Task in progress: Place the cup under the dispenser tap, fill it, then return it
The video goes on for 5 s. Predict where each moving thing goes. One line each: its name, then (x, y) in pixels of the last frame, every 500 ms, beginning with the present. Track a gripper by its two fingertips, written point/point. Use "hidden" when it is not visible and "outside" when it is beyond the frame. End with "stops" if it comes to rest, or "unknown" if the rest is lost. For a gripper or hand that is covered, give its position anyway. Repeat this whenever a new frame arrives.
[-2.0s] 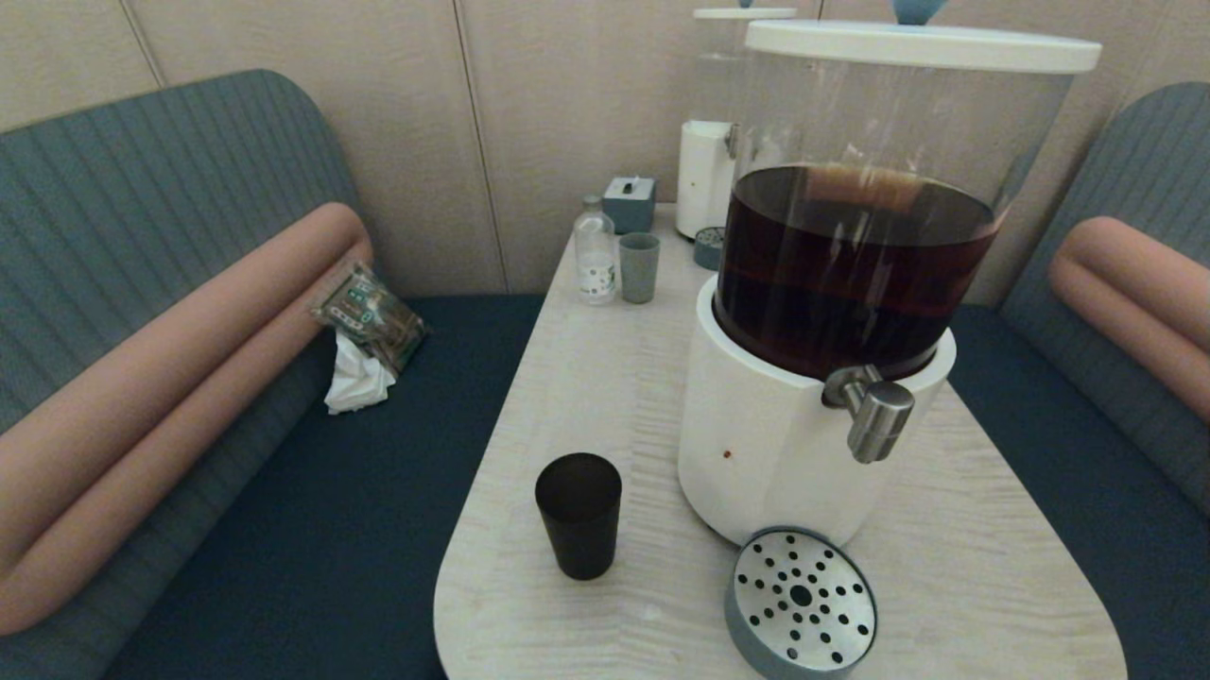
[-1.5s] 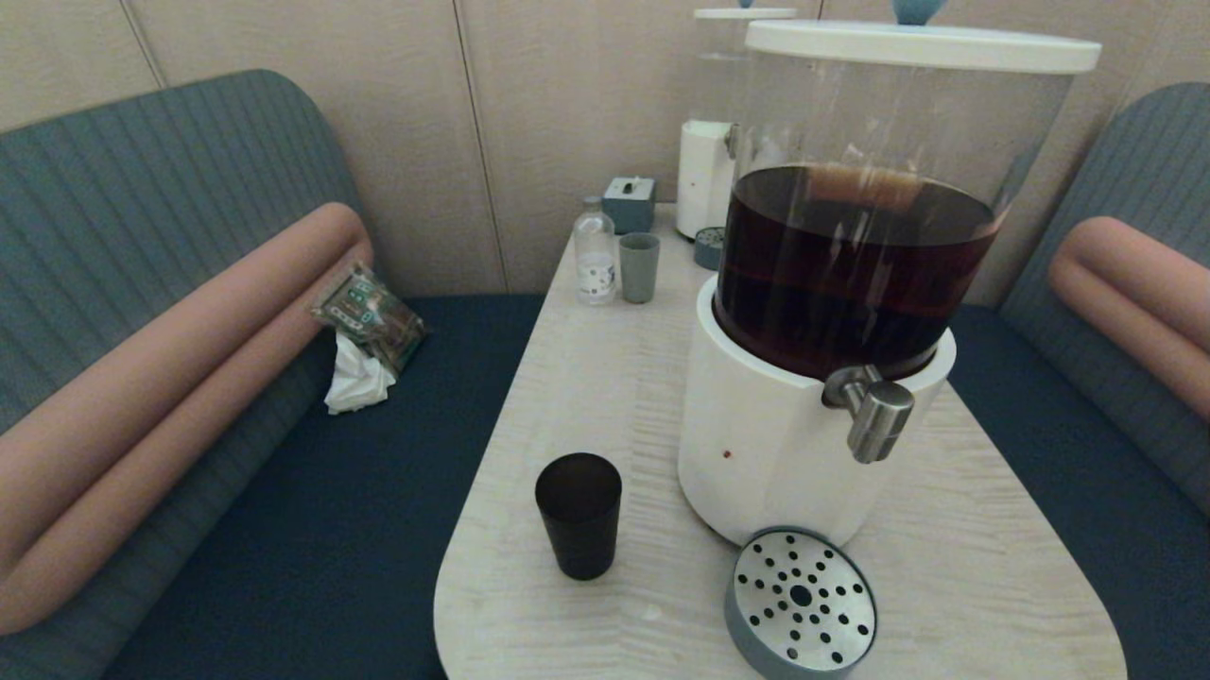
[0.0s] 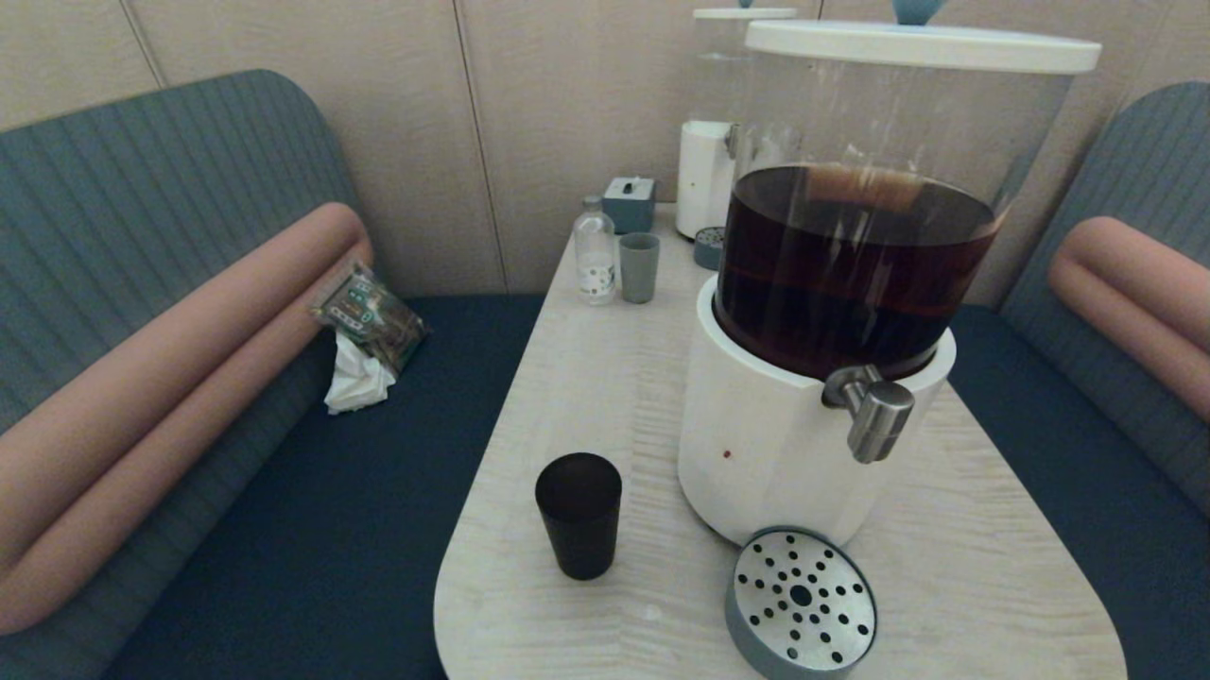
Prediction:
robot's left gripper: outside (234, 503)/(235, 505) (379, 431)/(380, 432) (425, 466)/(427, 467) (424, 506)/(443, 521) (419, 533)/(458, 571) (454, 528)/(484, 589) (488, 494)/(511, 566) (530, 488)/(549, 564) (549, 474)/(568, 548) (564, 472)/(582, 547)

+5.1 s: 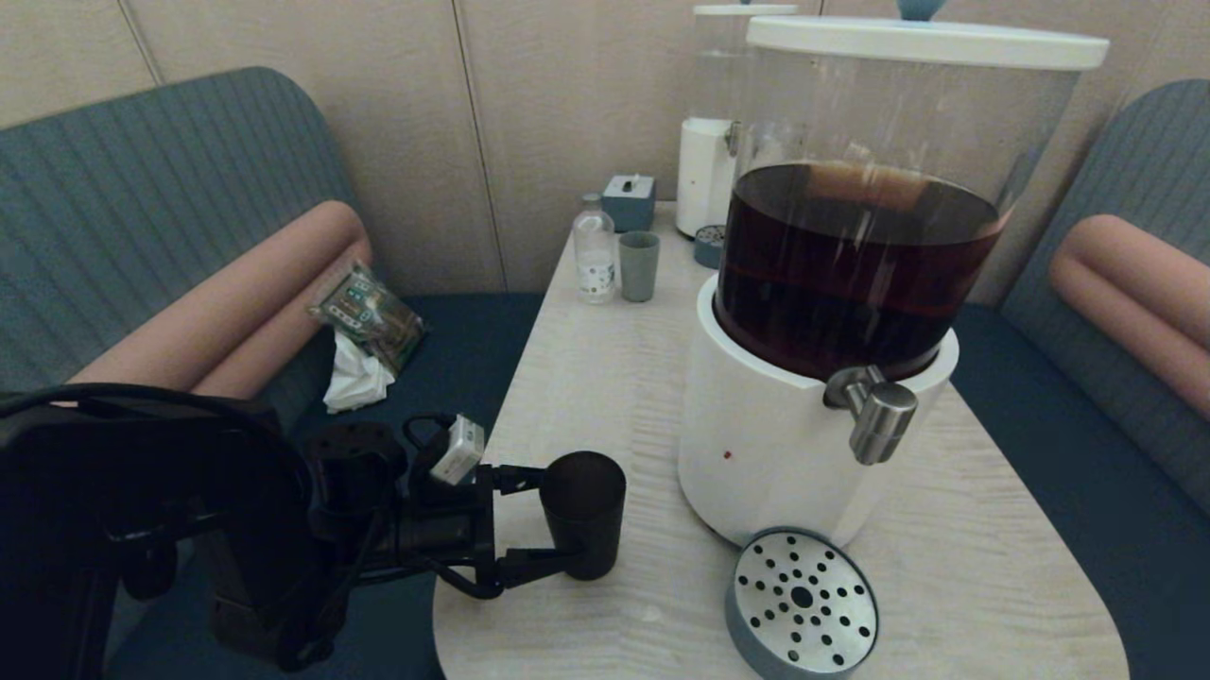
black cup: (584, 514) (582, 503) (588, 486) (594, 468) (599, 450) (654, 486) (709, 522) (751, 536) (781, 547) (794, 552) (803, 552)
robot's left gripper: (566, 472)/(585, 546) (572, 466)/(592, 536) (575, 476)/(588, 519) (575, 471)/(586, 513) (597, 431)/(608, 478) (645, 465)/(655, 520) (701, 497)/(713, 560) (739, 507)/(755, 571) (768, 519)/(786, 582) (780, 520)/(798, 580) (787, 520)/(806, 579)

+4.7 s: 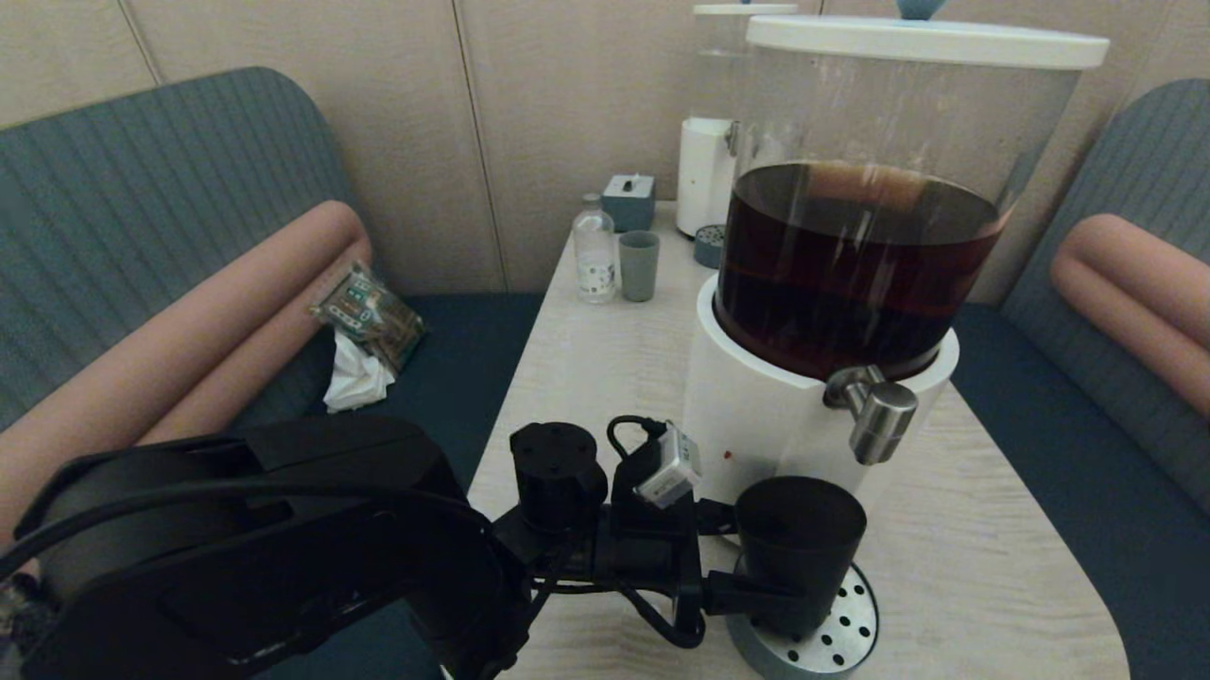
black cup: (798, 553) (805, 552) (808, 553) (809, 553) (828, 552) stops
robot's left gripper: (780, 522)/(799, 582) (787, 520)/(806, 578) (786, 523)/(805, 581) (787, 522)/(806, 579) (783, 512)/(810, 593) (781, 506)/(813, 603) (767, 517)/(800, 629) (711, 512)/(750, 628) (591, 422)/(627, 468) (491, 353)/(493, 354) (238, 275)/(240, 275)

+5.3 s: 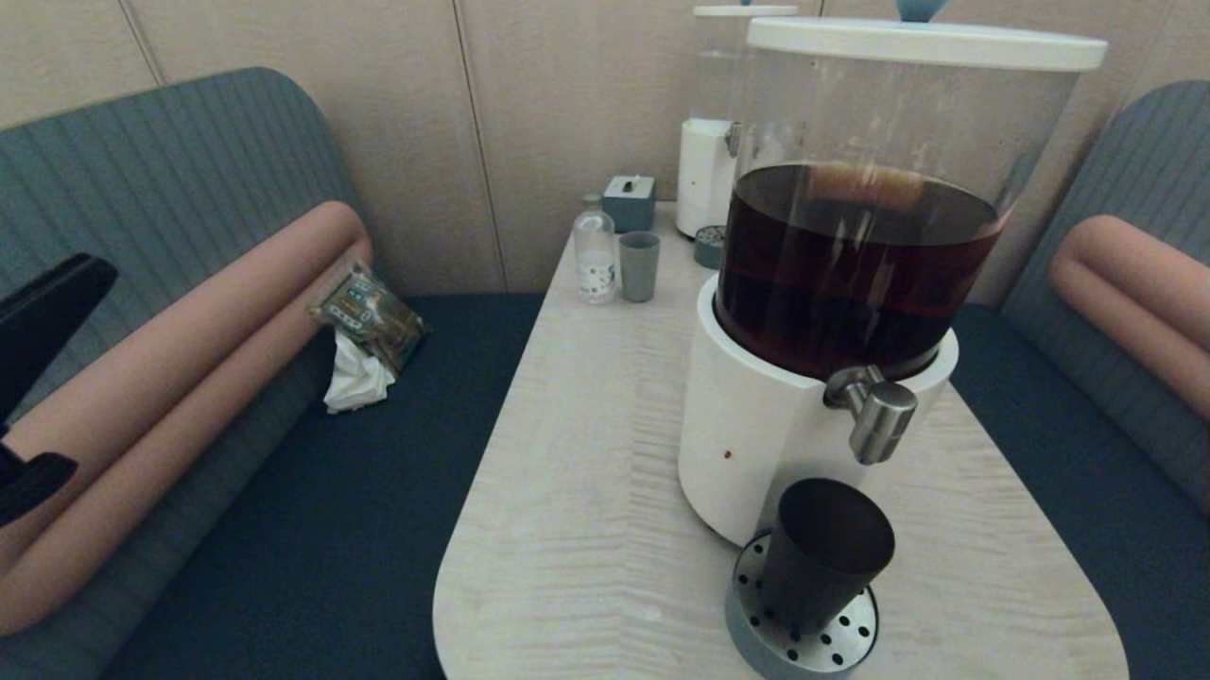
robot's left gripper: (80, 259)/(81, 259) outside outside outside outside outside outside outside stops

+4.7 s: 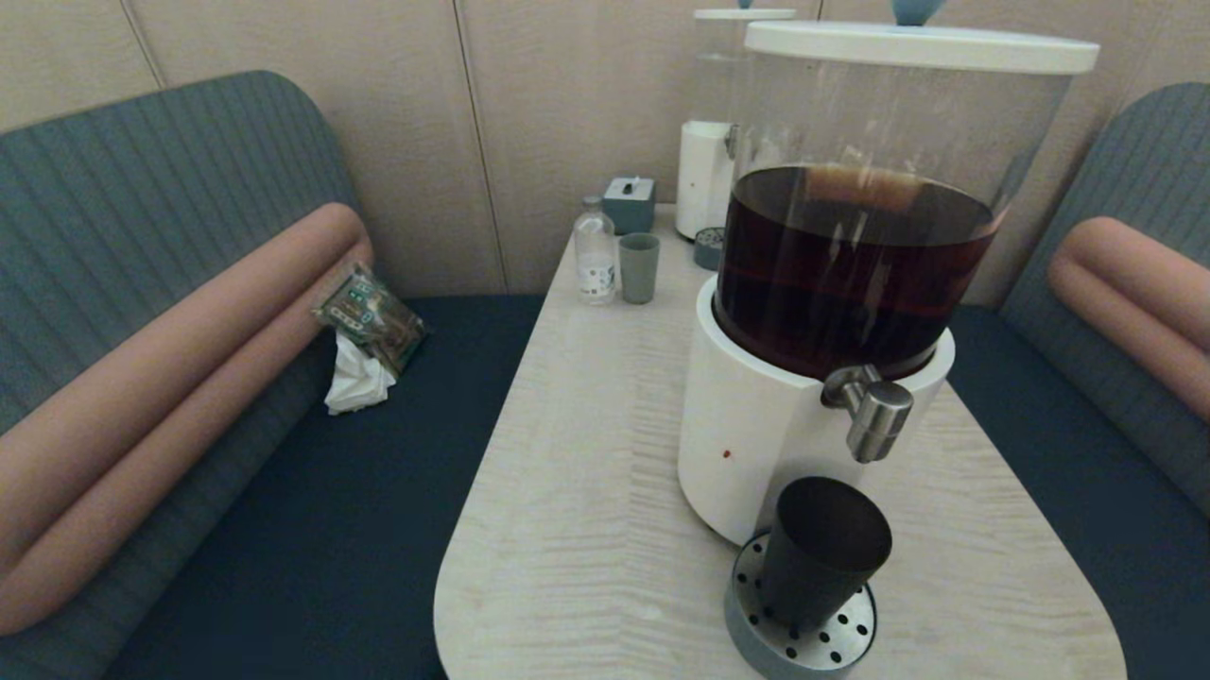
robot's right gripper: outside outside outside outside (1103, 353)/(1105, 353) (1004, 353)/(1006, 354) (983, 381)/(984, 381) (988, 407)/(989, 407) (965, 411)/(966, 410) (945, 395)/(946, 394) (929, 392)/(930, 391)

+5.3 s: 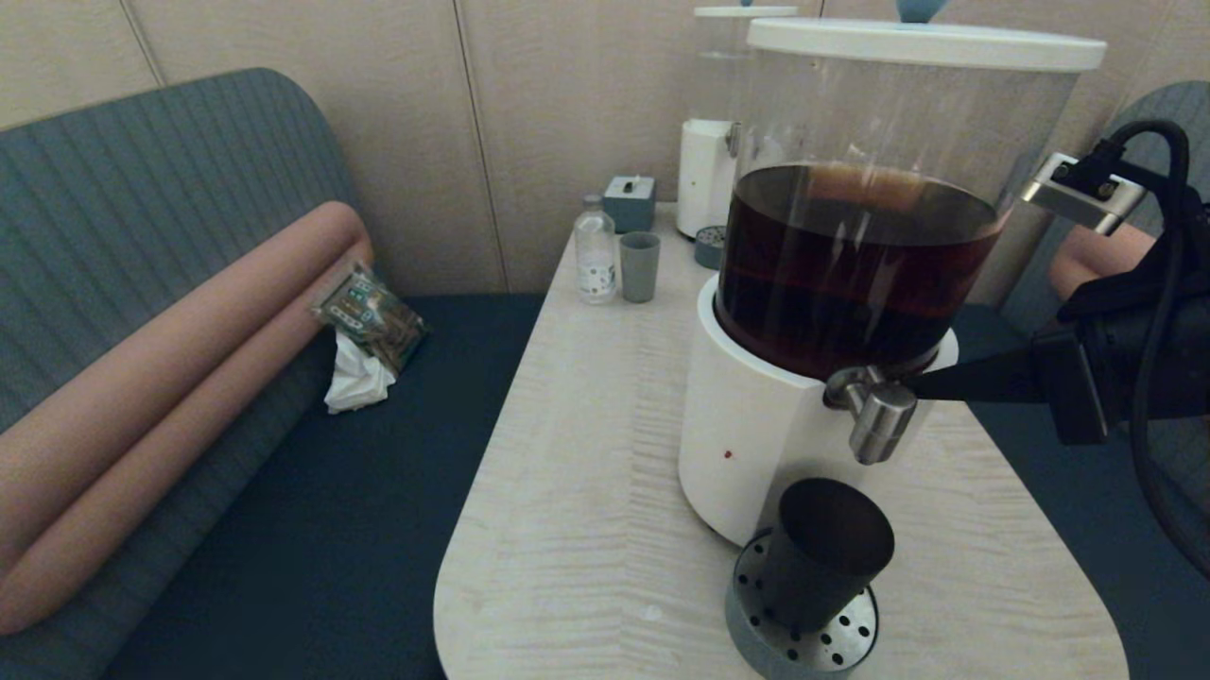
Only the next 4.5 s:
robot's right gripper: (919, 386)/(920, 385) (903, 384)/(904, 383) (881, 390)/(882, 389) (870, 374)/(871, 373) (864, 371)/(865, 370) (853, 368)/(854, 367) (850, 370)/(851, 369) (842, 373)/(843, 372) (839, 367)/(841, 366) (877, 335)/(878, 334)

